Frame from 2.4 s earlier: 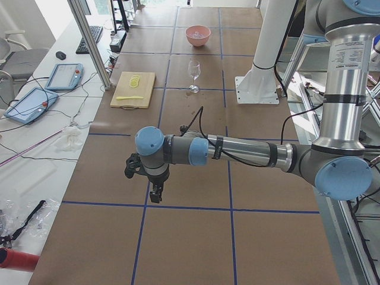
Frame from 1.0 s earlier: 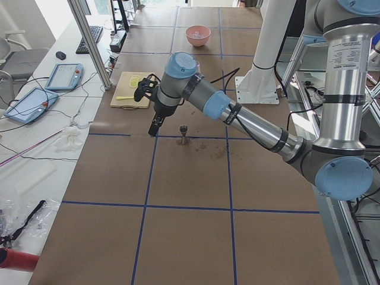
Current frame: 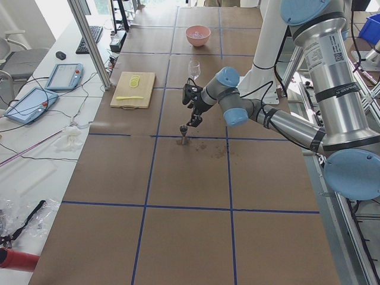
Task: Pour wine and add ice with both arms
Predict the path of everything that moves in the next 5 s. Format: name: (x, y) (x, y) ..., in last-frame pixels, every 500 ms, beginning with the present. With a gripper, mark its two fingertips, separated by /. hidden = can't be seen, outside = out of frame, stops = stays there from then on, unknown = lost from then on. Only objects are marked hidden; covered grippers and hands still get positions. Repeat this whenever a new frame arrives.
steel jigger: (183, 134) (183, 134) (183, 134) (183, 134) (183, 134) (183, 134) (183, 134) (183, 134) (183, 133) (183, 133) (181, 122)
robot's left gripper: (188, 125)/(189, 109) (201, 129)/(198, 115) (200, 135)/(198, 121) (192, 138)/(191, 125) (189, 140)/(188, 128) (188, 141)/(187, 130) (187, 140)/(186, 130) (184, 140)/(183, 130) (182, 141)/(181, 132) (181, 139)/(180, 134) (178, 130)/(177, 127)

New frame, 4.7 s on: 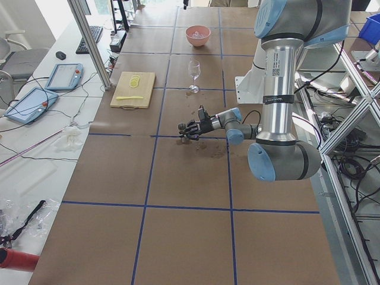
steel jigger: (183, 132) (179, 114) (174, 95) (172, 82) (175, 77) (180, 73) (185, 70) (189, 67) (192, 65) stops
robot's left gripper: (180, 136)/(179, 134) (175, 121)/(174, 118) (169, 98)/(170, 95) (168, 85)/(169, 83) (169, 78)/(170, 76) (173, 73)/(174, 72) (181, 71)/(182, 70) (186, 70)/(188, 70) (189, 68)/(191, 68) (189, 65)/(190, 66) (189, 64)/(190, 66)
robot's right gripper: (186, 11)/(187, 8) (186, 12)/(188, 8) (186, 16)/(188, 12) (186, 20)/(188, 17) (189, 23)/(190, 19) (194, 25)/(195, 21) stops

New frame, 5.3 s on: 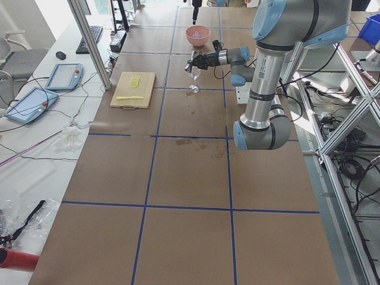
steel jigger: (191, 62) (191, 61) (191, 60) (191, 59) (189, 60) (187, 65) (186, 83) (185, 101) (184, 115) (184, 119) (184, 120)
robot's left gripper: (188, 63)/(189, 65) (186, 61)/(187, 63) (186, 61)/(186, 64) (186, 59)/(187, 62) (185, 58)/(186, 61) (181, 64)/(182, 67) (176, 86)/(177, 88) (177, 109)/(178, 109) (179, 118)/(180, 117) (179, 122)/(180, 120) (180, 122)/(181, 121)
robot's right gripper: (195, 26)/(196, 22) (195, 26)/(196, 22) (195, 26)/(196, 22) (195, 26)/(196, 22) (195, 26)/(196, 22) (194, 26)/(196, 22) (194, 26)/(195, 22) (194, 27)/(195, 23) (195, 28)/(196, 24) (196, 32)/(196, 26) (198, 37)/(198, 30)

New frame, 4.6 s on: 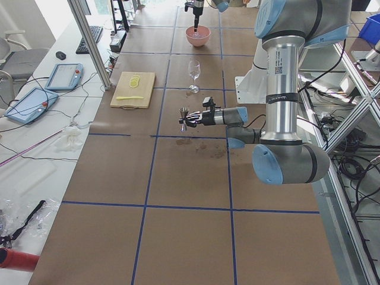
steel jigger: (184, 119) (184, 120) (184, 120) (184, 120) (184, 121) (184, 122) (184, 123) (185, 124) (185, 126) (185, 129) (185, 132)
clear ice cube: (198, 36) (198, 36) (198, 36) (198, 36) (198, 36) (197, 35) (194, 32) (192, 29) (189, 28) (187, 27) (185, 26)
robot's left gripper: (179, 122)/(181, 120) (180, 122)/(181, 121) (180, 123)/(181, 121) (180, 124)/(181, 122) (180, 125)/(181, 122) (180, 125)/(181, 122) (182, 125)/(183, 122) (182, 127)/(183, 124) (181, 132)/(181, 129) (181, 135)/(181, 132) (182, 137)/(182, 134)
robot's right gripper: (196, 33)/(197, 27) (198, 37)/(198, 31) (198, 37)/(199, 32) (198, 37)/(199, 33) (198, 37)/(199, 34) (197, 35)/(198, 33) (195, 31)/(195, 29) (192, 29)/(193, 27) (190, 28)/(191, 27) (188, 28)/(188, 27) (185, 28)/(185, 27)

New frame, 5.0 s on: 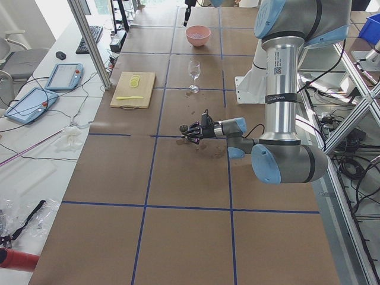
clear ice cube: (185, 26) (184, 28) (184, 30) (184, 32) (183, 33) (188, 41) (194, 49) (197, 55) (197, 58) (198, 61) hidden
robot's left gripper: (182, 137)/(182, 134) (182, 136)/(182, 133) (182, 138)/(182, 132) (184, 141)/(185, 129) (190, 140)/(193, 127) (199, 141)/(201, 129) (207, 137)/(209, 125) (205, 132)/(208, 120) (202, 130)/(206, 118) (199, 129)/(203, 116) (192, 130)/(198, 117)
robot's right gripper: (185, 28)/(185, 27) (185, 29)/(185, 28) (185, 32)/(185, 31) (185, 34)/(185, 33) (183, 34)/(183, 34) (187, 40)/(187, 40) (194, 50)/(194, 50) (198, 59)/(198, 58) (198, 61)/(198, 60) (198, 61)/(198, 59) (196, 57)/(196, 54)

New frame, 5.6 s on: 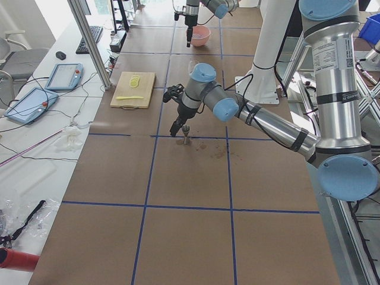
robot's left gripper: (173, 136)/(182, 124) (156, 148)/(166, 135) (153, 167)/(162, 151) (156, 190)/(165, 171) (163, 199)/(170, 179) (167, 206)/(173, 186) (163, 209)/(169, 187) (159, 205)/(164, 184) stops
robot's right gripper: (189, 49)/(189, 44) (180, 35)/(179, 28) (179, 21)/(177, 14) (181, 9)/(178, 5) (185, 7)/(183, 3) (183, 5)/(182, 0) (184, 7)/(184, 2) stops

